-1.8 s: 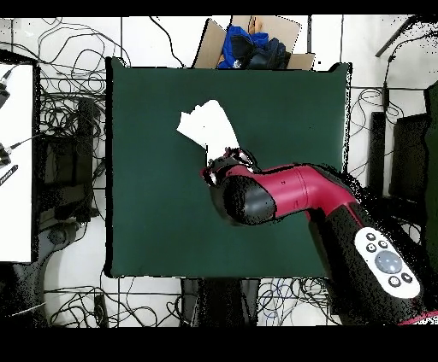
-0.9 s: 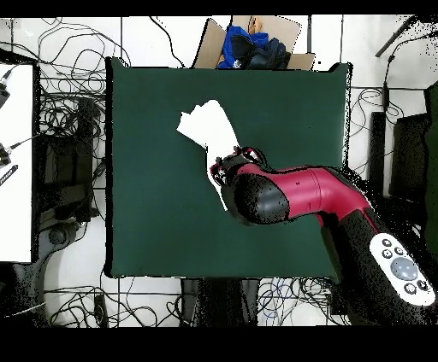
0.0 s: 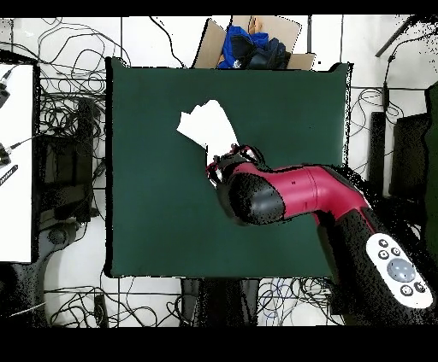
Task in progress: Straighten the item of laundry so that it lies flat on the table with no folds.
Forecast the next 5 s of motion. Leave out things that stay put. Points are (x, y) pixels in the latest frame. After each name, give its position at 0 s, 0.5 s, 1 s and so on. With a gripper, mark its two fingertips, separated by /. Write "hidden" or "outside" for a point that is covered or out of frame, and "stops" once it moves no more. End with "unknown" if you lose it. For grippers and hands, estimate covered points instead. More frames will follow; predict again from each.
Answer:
gripper: (219, 156)/(231, 147) (215, 156)/(227, 147) (216, 155)/(228, 146) (219, 154)/(231, 145) (224, 154)/(236, 145) (221, 154)/(233, 145) (215, 150)/(228, 141) (218, 148)/(231, 140) stops

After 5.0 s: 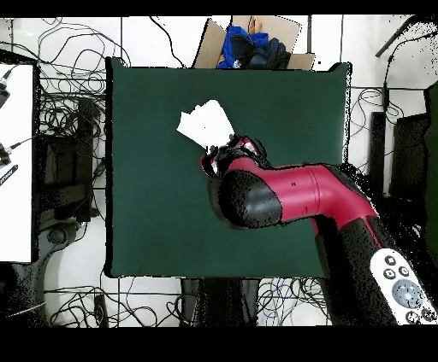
gripper: (218, 146)/(232, 138) (217, 145)/(230, 137) (214, 136)/(229, 128) (206, 118)/(223, 111) (202, 123)/(215, 119) (214, 122)/(214, 122) (219, 124)/(219, 124) (230, 125)/(230, 125) (224, 129)/(224, 129) stops

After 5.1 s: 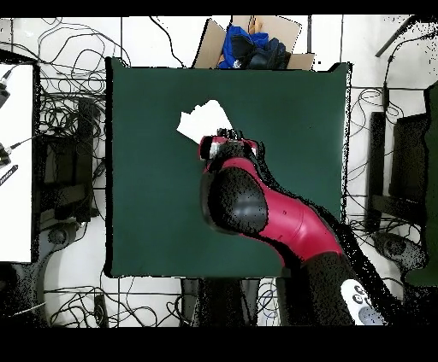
gripper: (225, 129)/(225, 129) (222, 131)/(222, 131) (225, 131)/(225, 131) (221, 124)/(221, 124) (213, 113)/(213, 113) (207, 108)/(207, 108) (207, 106)/(207, 106) (207, 99)/(207, 99) (193, 95)/(193, 95) (185, 97)/(185, 97) (194, 100)/(194, 100)

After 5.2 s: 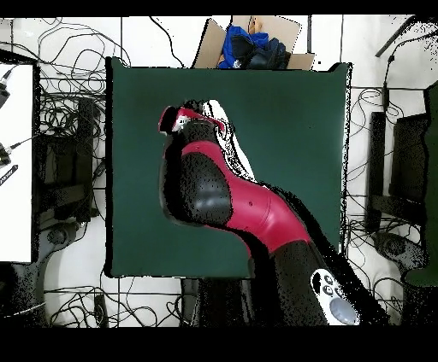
gripper: (190, 98)/(190, 98) (207, 101)/(207, 101) (215, 102)/(215, 102) (220, 99)/(220, 99) (212, 96)/(212, 96) (208, 106)/(208, 106) (210, 112)/(210, 112) (211, 113)/(211, 113) (213, 114)/(213, 114) (221, 120)/(221, 120) (231, 119)/(231, 119)

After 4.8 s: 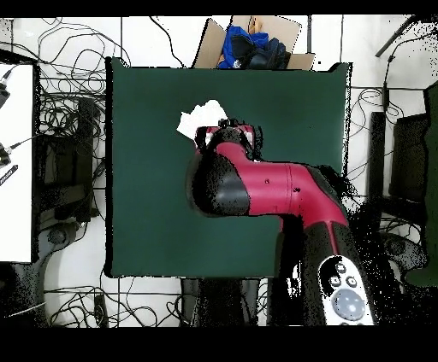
gripper: (230, 119)/(230, 119) (242, 113)/(242, 113) (241, 115)/(241, 115) (234, 123)/(234, 123) (221, 123)/(221, 123) (219, 133)/(219, 133) (223, 145)/(223, 145) (223, 151)/(223, 151) (227, 167)/(227, 167) (230, 178)/(230, 178) (230, 183)/(230, 183)

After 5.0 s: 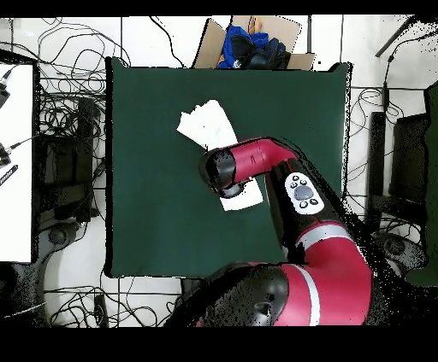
gripper: (231, 184)/(231, 184) (230, 188)/(233, 186) (229, 191)/(239, 186) (231, 192)/(241, 186) (241, 191)/(252, 185) (244, 193)/(254, 187) (241, 204)/(251, 197) (238, 211)/(248, 205) (236, 208)/(245, 202) stops

